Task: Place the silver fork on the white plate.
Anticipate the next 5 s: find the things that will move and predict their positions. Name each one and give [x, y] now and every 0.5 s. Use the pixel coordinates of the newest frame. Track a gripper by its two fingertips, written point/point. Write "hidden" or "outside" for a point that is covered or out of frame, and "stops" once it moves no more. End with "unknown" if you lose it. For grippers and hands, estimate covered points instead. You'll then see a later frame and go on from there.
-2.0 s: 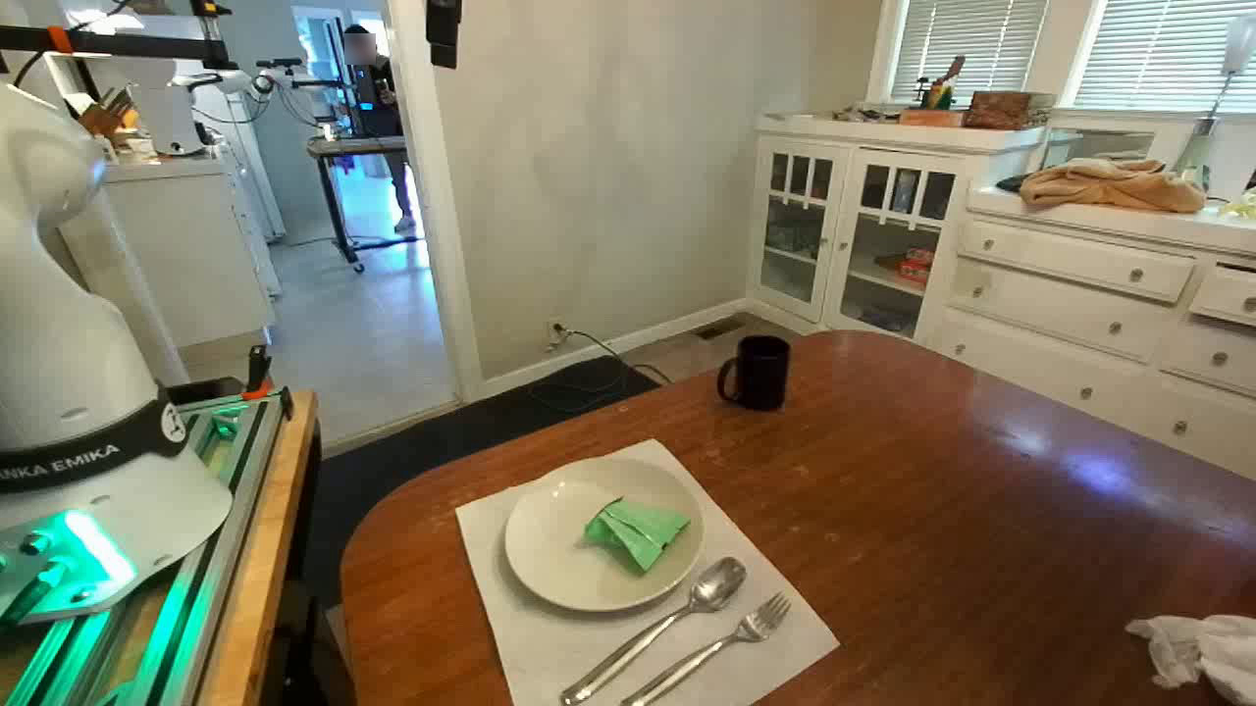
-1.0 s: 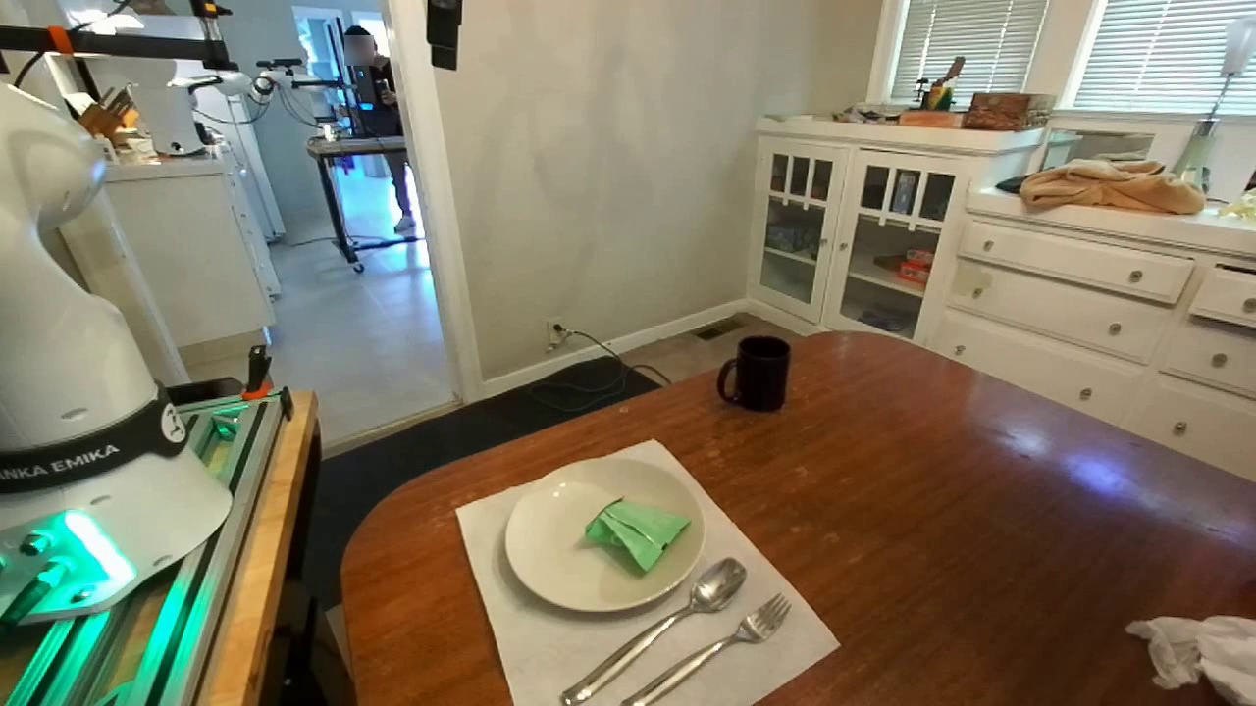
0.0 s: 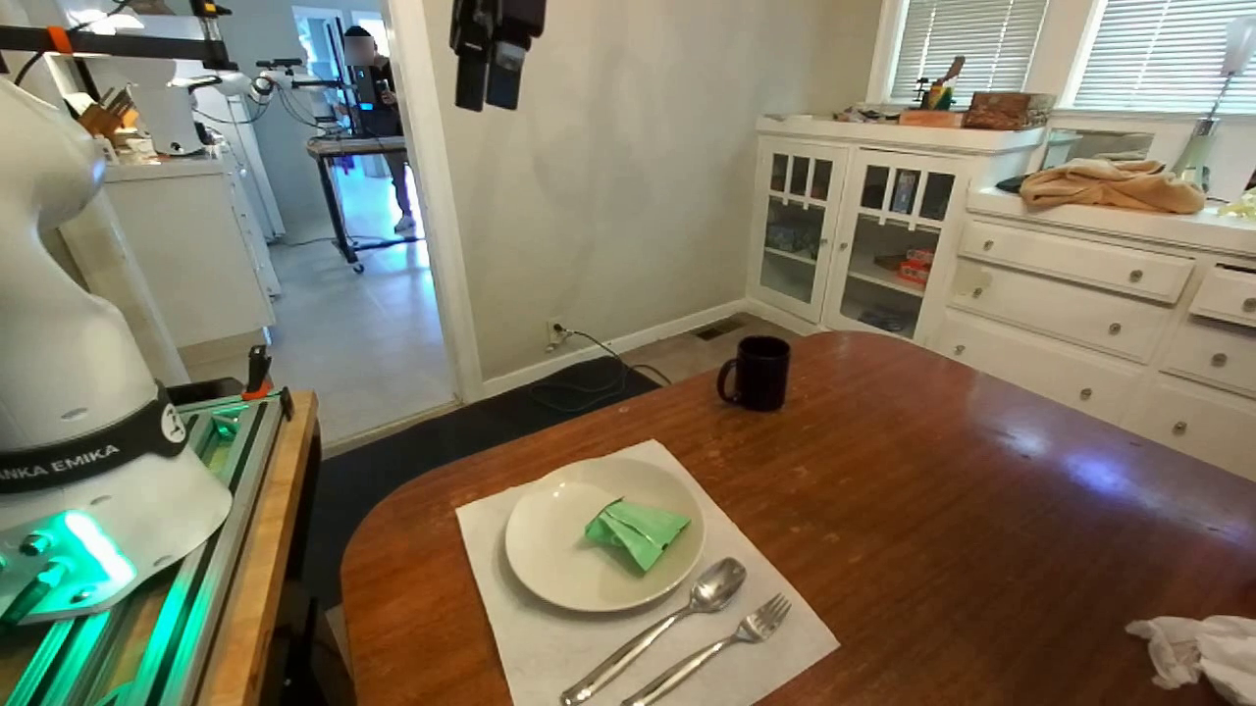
gripper: [500, 106]/[469, 110] [600, 224]/[549, 202] [601, 429]/[571, 365] [594, 498]/[573, 421] [613, 501]/[591, 424] [720, 588]/[678, 503] [765, 655]/[699, 570] outside/[710, 611] [774, 704]/[706, 610] outside/[690, 626] [733, 693]/[700, 647]

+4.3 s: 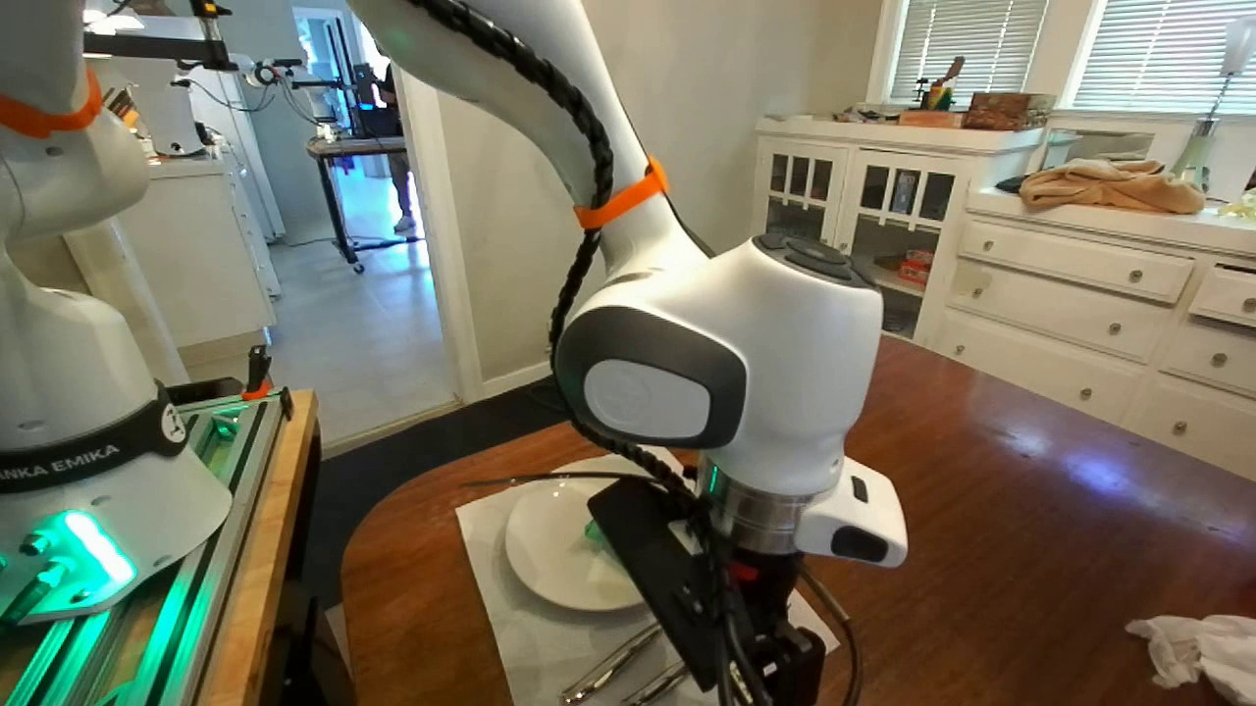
silver fork: [712, 647] [714, 650] [716, 653] [718, 654] [707, 640] [695, 627] [634, 630] [601, 615] [627, 579] [638, 595] [635, 605]
gripper: outside/[691, 620] [741, 703]/[696, 640] [724, 685]/[699, 650] [711, 675]/[700, 659] [709, 672]/[700, 660] [699, 641]/[689, 631] [628, 651]/[616, 643] [606, 613]/[595, 608] [637, 577]/[626, 574] [645, 603]/[635, 599] [642, 616]/[631, 612]

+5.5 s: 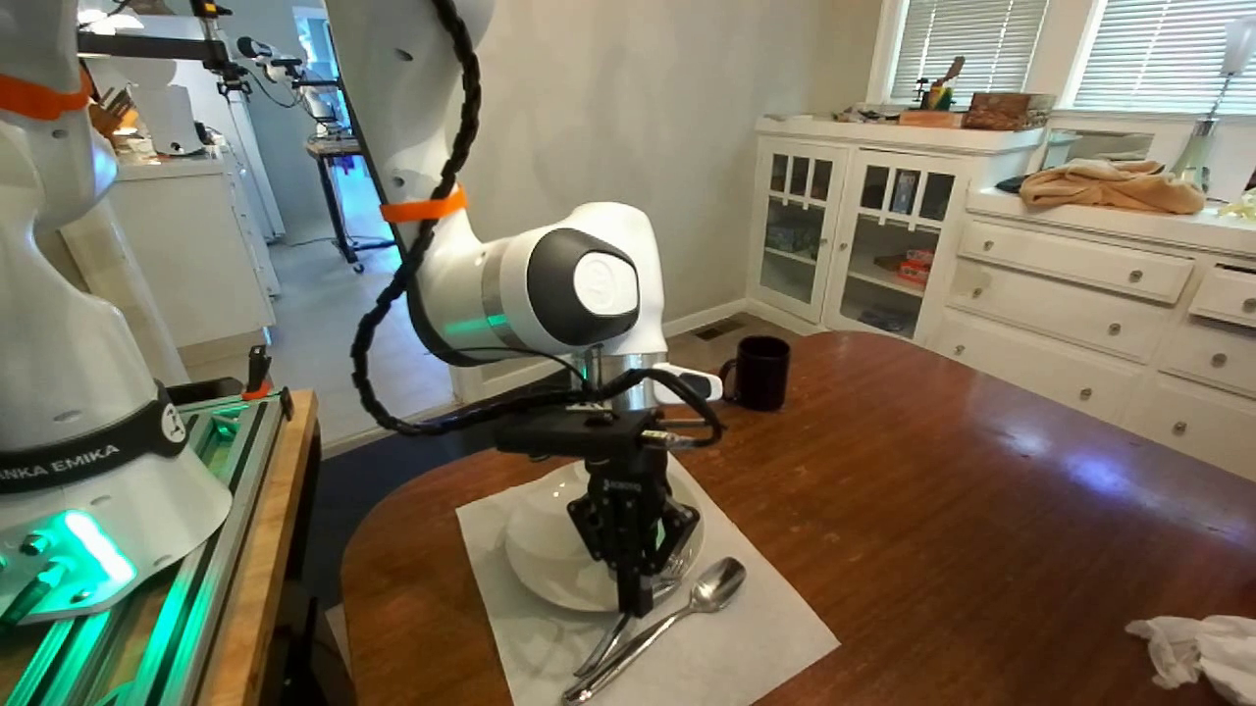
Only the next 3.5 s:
silver fork: [634, 612] [629, 606] [622, 602] stops
gripper: [644, 611]/[633, 608] [642, 607]/[631, 605] [635, 598]/[624, 597] [626, 601]/[615, 600] [645, 600]/[604, 596] [666, 573]/[591, 559] [589, 531]/[542, 484] [581, 458]/[562, 402]

